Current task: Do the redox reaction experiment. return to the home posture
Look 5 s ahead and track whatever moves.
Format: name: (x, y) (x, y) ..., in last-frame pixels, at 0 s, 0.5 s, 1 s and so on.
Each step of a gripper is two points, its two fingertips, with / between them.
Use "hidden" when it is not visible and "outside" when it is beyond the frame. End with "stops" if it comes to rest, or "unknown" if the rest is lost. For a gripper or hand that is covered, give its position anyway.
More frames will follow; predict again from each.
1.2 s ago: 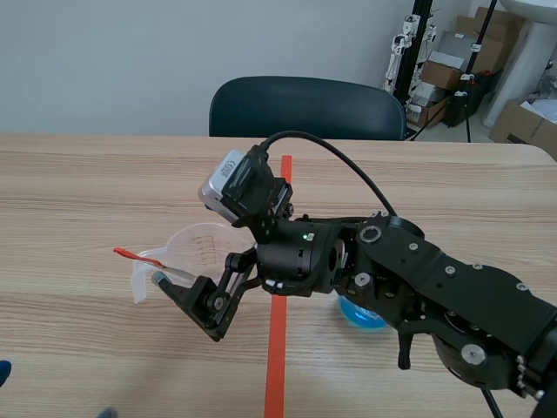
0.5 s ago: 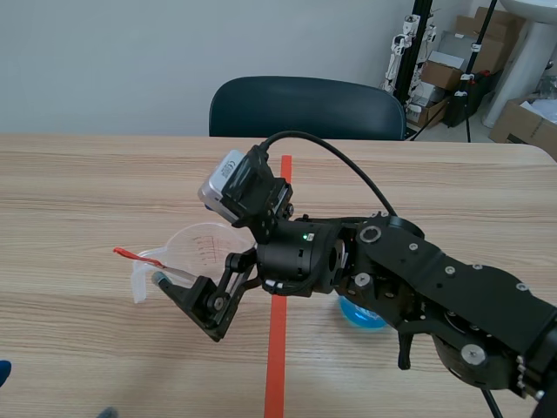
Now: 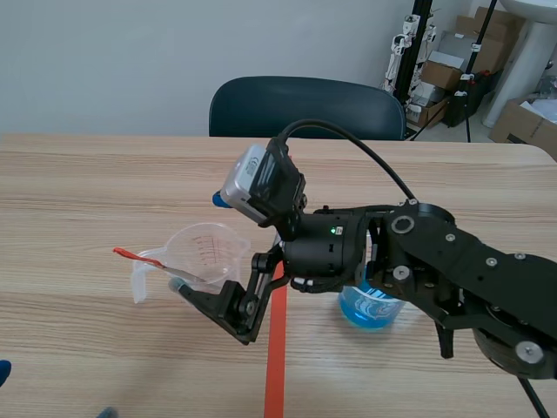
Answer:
robot's left gripper: outside/(93, 411) outside/(4, 414) outside/(21, 269) outside/(97, 261) (13, 187)/(115, 286) (26, 194)/(115, 303) (29, 181)/(115, 282) (36, 179)/(117, 277) (35, 184)/(115, 281) stops
robot's right gripper: (180, 280)/(219, 202) (251, 308)/(261, 216) (354, 209)/(403, 143) (366, 172)/(444, 84) (387, 150)/(488, 63) (442, 202)/(546, 114) (461, 216)/outside (443, 247)/(530, 149) (448, 237)/(540, 141) stops

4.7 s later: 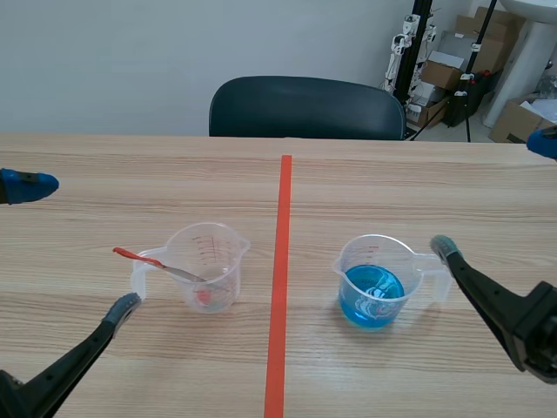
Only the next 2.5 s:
robot's right gripper: (449, 238)/(540, 142) (449, 238)/(540, 142) (449, 238)/(540, 142) (449, 238)/(540, 142) (445, 229)/(540, 130) (445, 231)/(539, 131)

